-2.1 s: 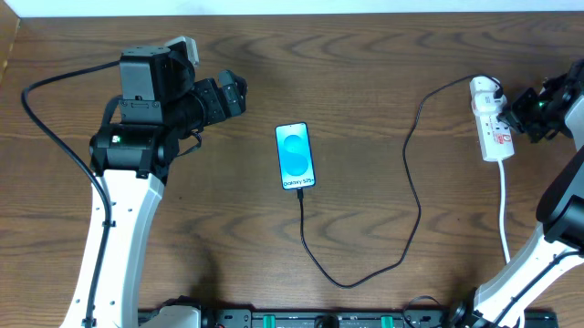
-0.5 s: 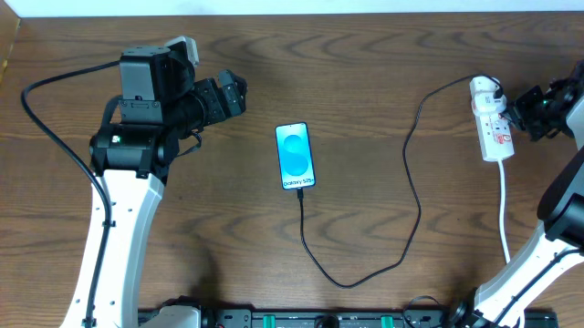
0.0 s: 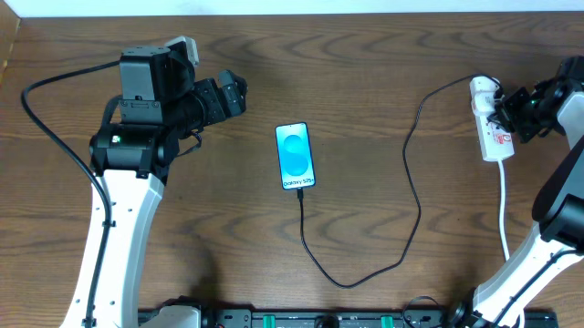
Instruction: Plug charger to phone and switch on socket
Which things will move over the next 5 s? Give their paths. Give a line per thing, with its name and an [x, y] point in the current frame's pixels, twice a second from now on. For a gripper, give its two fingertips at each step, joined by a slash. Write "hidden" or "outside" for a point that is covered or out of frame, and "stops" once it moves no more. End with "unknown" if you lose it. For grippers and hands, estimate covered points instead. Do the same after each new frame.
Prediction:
robot's right gripper: [482, 119]/[482, 119] [548, 109]/[548, 109] [474, 115]/[495, 114] [447, 153]/[500, 139] [447, 153]/[501, 139] [447, 153]/[501, 139] [450, 156]/[504, 142] [452, 134]/[510, 115] [437, 185]/[492, 166] [427, 189]/[480, 172] [424, 187]/[478, 171]

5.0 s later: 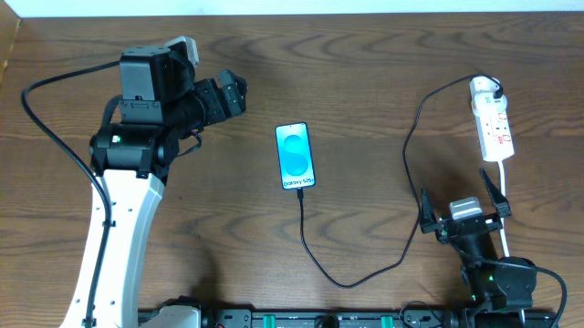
robot's left gripper: [203, 95]/[246, 83] [203, 95]/[246, 83] [203, 95]/[246, 83] [201, 96]/[244, 84] [168, 109]/[221, 108] [172, 148]/[224, 159] [168, 175]/[218, 182] [170, 183]/[219, 188] stops

